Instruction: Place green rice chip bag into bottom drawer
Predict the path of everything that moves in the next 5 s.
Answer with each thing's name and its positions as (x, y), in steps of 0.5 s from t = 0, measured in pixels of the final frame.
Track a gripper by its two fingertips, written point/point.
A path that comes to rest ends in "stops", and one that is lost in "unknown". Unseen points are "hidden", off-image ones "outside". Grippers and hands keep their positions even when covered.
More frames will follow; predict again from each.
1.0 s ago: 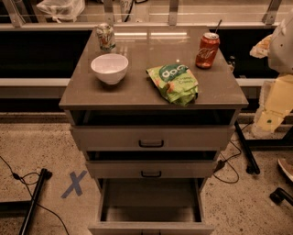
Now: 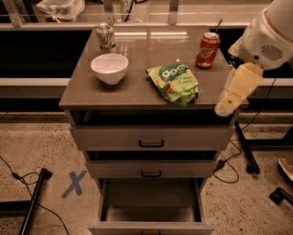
green rice chip bag: (174, 84) (174, 84) (172, 83) (168, 83) (163, 83) (167, 81) (179, 76) (216, 81) (243, 86) (212, 112) (186, 151)
robot gripper: (222, 113)/(225, 97) (184, 102)/(197, 89) (167, 98)/(183, 87) (161, 99)/(178, 89) (157, 99)/(168, 91) (165, 95)/(169, 90) (181, 91)/(185, 86) (221, 98)/(224, 91) (250, 105)/(253, 97) (221, 131)/(223, 124) (197, 168)/(200, 161)

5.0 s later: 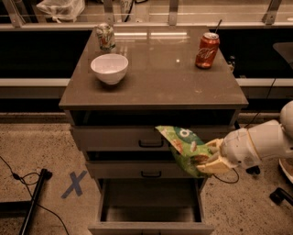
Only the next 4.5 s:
green rice chip bag: (186, 151) (185, 152) (187, 166) (184, 182) (183, 187) (174, 195) (165, 201) (161, 201) stops
robot gripper: (197, 168)/(200, 161) (197, 169)/(199, 162) (196, 184)/(198, 177) (195, 199)/(196, 193) (194, 203)/(195, 196) (183, 210)/(184, 203) (174, 215)/(174, 209) (169, 214)/(170, 208) (165, 213)/(166, 207) (165, 212)/(166, 205)

